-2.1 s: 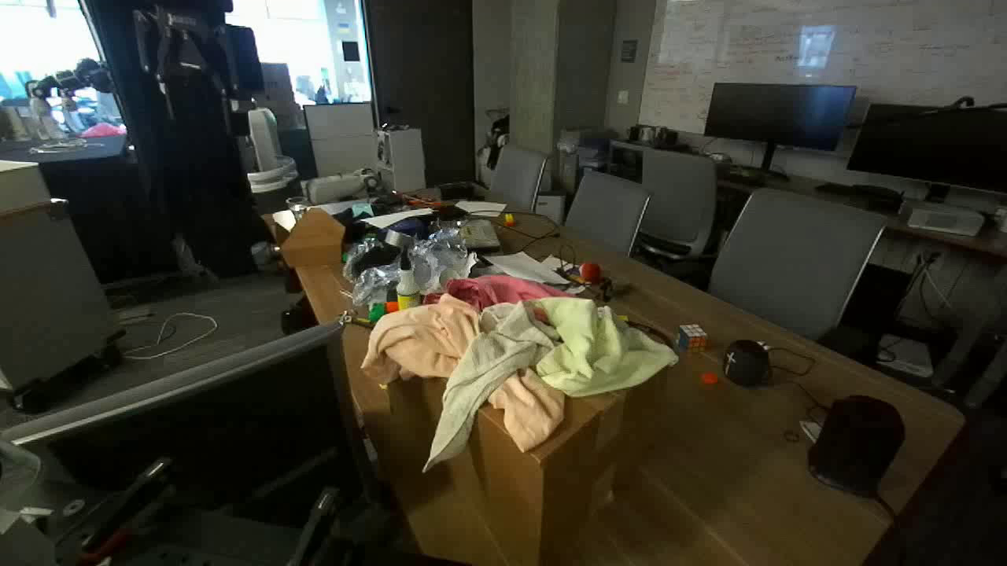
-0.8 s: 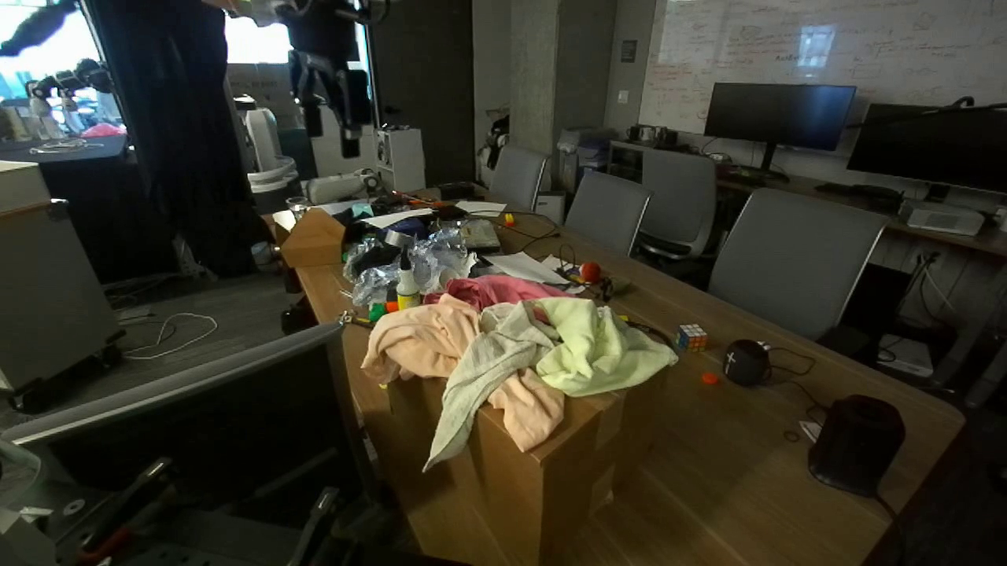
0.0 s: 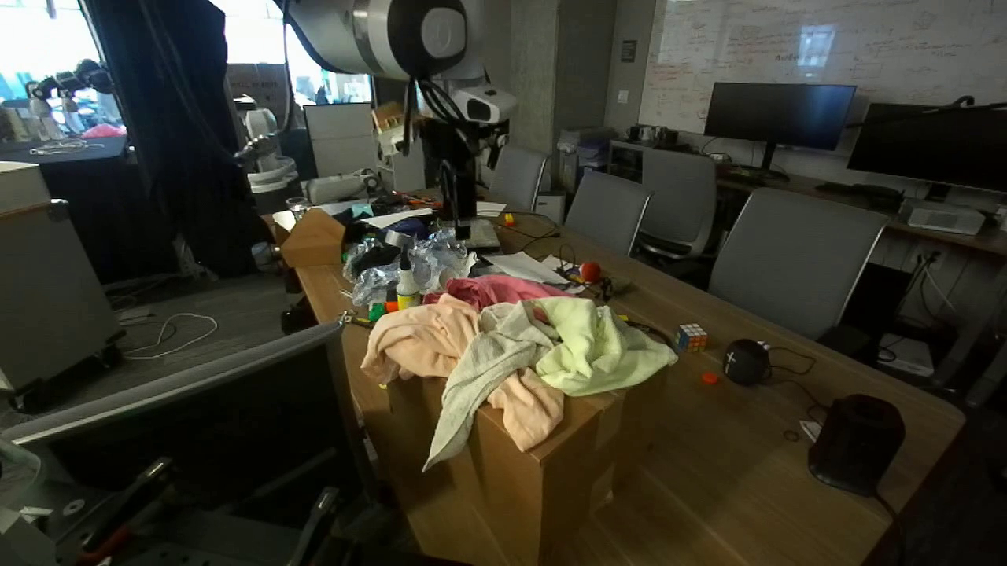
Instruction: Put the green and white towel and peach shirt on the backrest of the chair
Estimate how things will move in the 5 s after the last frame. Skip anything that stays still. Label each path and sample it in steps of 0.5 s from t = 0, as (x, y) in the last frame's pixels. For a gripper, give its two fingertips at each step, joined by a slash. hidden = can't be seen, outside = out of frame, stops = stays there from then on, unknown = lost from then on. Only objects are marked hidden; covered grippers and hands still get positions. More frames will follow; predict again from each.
light green towel: (599, 349) (599, 349) (599, 349) (599, 349) (599, 349) (599, 349) (599, 349) (599, 349) (599, 349) (594, 340) (588, 330)
gripper: (464, 237)/(450, 214) (504, 289)/(502, 263) (499, 325)/(507, 299) (524, 358)/(538, 332) (551, 361)/(571, 334) (569, 359)/(594, 332) (578, 356)/(604, 330) (584, 369)/(608, 344) (582, 380)/(603, 360) (585, 369)/(592, 363) (563, 317)/(566, 314)

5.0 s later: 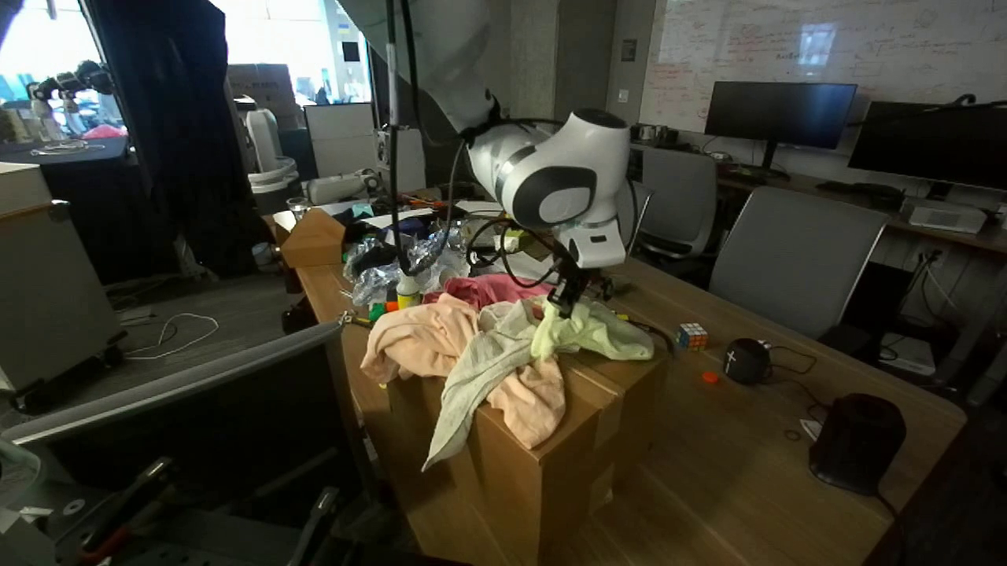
light green towel: (588, 330) (543, 279) (491, 261) (386, 272) (303, 277) (233, 278) (184, 279) (172, 301) (167, 319) (177, 339) (183, 348)
gripper: (563, 317)/(566, 314) (532, 252)/(533, 248) (479, 230)/(480, 225) (372, 237)/(371, 234) (277, 237)/(274, 235) (219, 220)/(214, 220) (172, 215)/(166, 216) (167, 236)/(160, 238) (163, 254)/(157, 256) (200, 282)/(194, 283) (219, 302)/(214, 302)

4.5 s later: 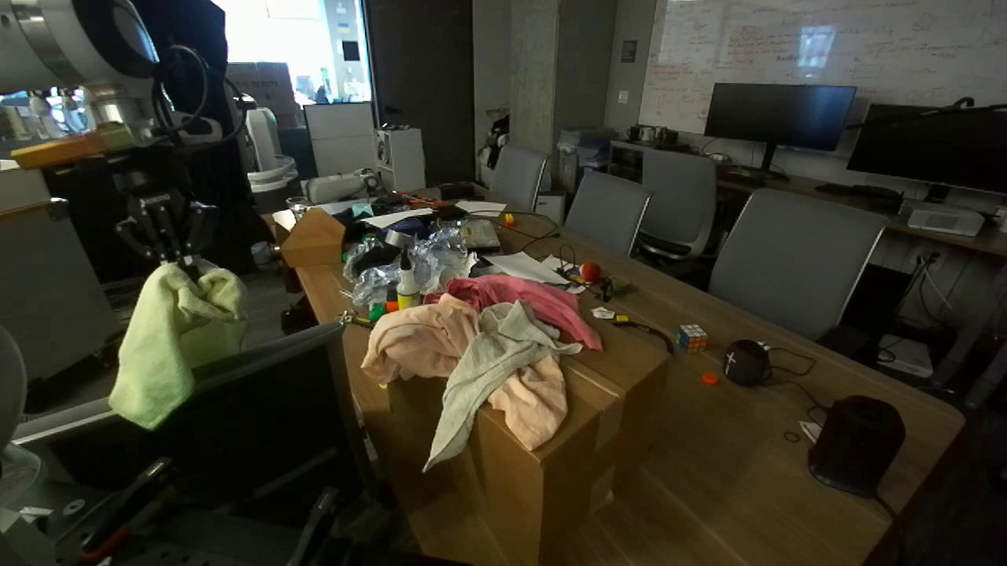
light green towel: (176, 338) (182, 348) (188, 358) (196, 362) (203, 361) (216, 361) (229, 368) stops
gripper: (198, 281)/(191, 282) (219, 301)/(213, 301) (230, 312)/(225, 312) (253, 315)/(249, 315) (261, 315)/(257, 315) (275, 316)/(270, 315) (285, 314)/(260, 310) (302, 299)/(270, 292) (372, 243)/(347, 227) (439, 248)/(425, 226) (439, 280)/(430, 256)

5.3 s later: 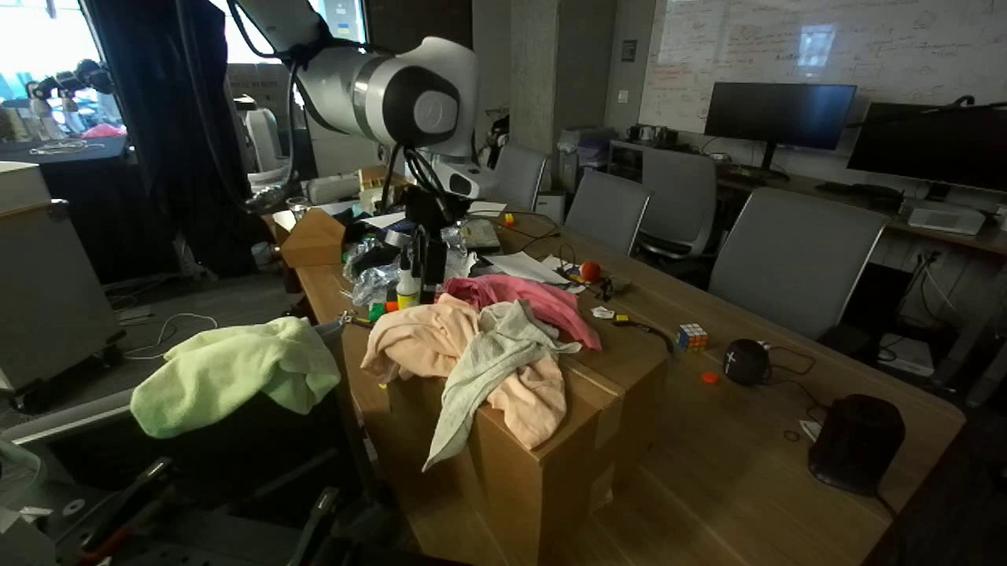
gripper: (429, 299)/(419, 275) (413, 333)/(402, 308) (403, 358)/(391, 332) (393, 386)/(381, 356) (408, 408)/(397, 374) (438, 392)/(425, 361) (445, 404)/(432, 373) (458, 411)/(446, 380) (468, 407)/(452, 375) (469, 408)/(451, 378) (462, 397)/(455, 386)

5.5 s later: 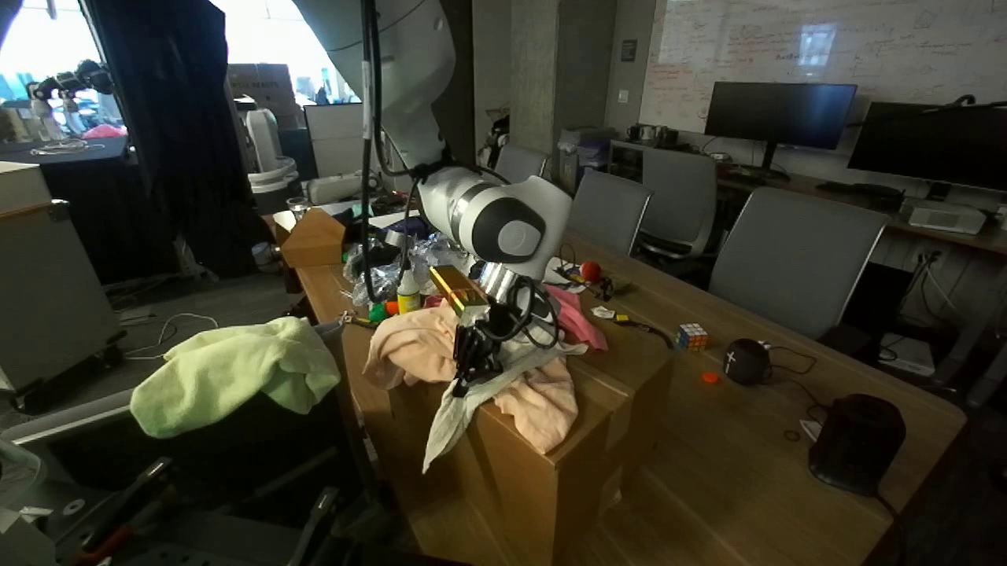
white towel: (491, 374) (489, 363) (481, 338) (467, 302) (441, 252) (398, 257) (332, 354) (291, 357) (259, 352) (240, 370) (219, 384)
gripper: (458, 394)/(456, 391) (460, 380)/(458, 377) (450, 334)/(448, 331) (433, 270)/(430, 267) (408, 196)/(405, 192) (357, 197)/(352, 193) (291, 257)/(285, 254) (251, 278)/(243, 276) (208, 249)/(200, 249) (185, 262)/(176, 264) (177, 293)/(167, 294)

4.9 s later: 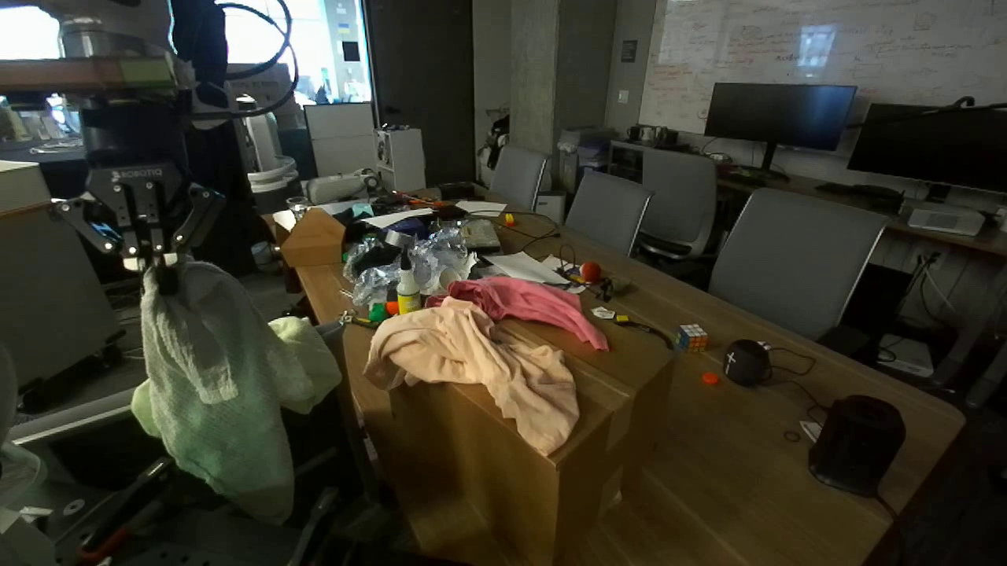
white towel: (223, 385) (191, 375) (158, 364) (150, 367) (159, 379) (165, 388) (169, 392) (168, 406) (167, 417) stops
gripper: (178, 290)/(169, 292) (156, 290)/(146, 292) (94, 265)/(85, 265) (96, 259)/(88, 258) (120, 286)/(113, 284) (139, 296)/(133, 295) (166, 295)/(160, 294) (194, 294)/(166, 296) (220, 284)/(166, 292) (295, 256)/(252, 256) (382, 246)/(350, 230)

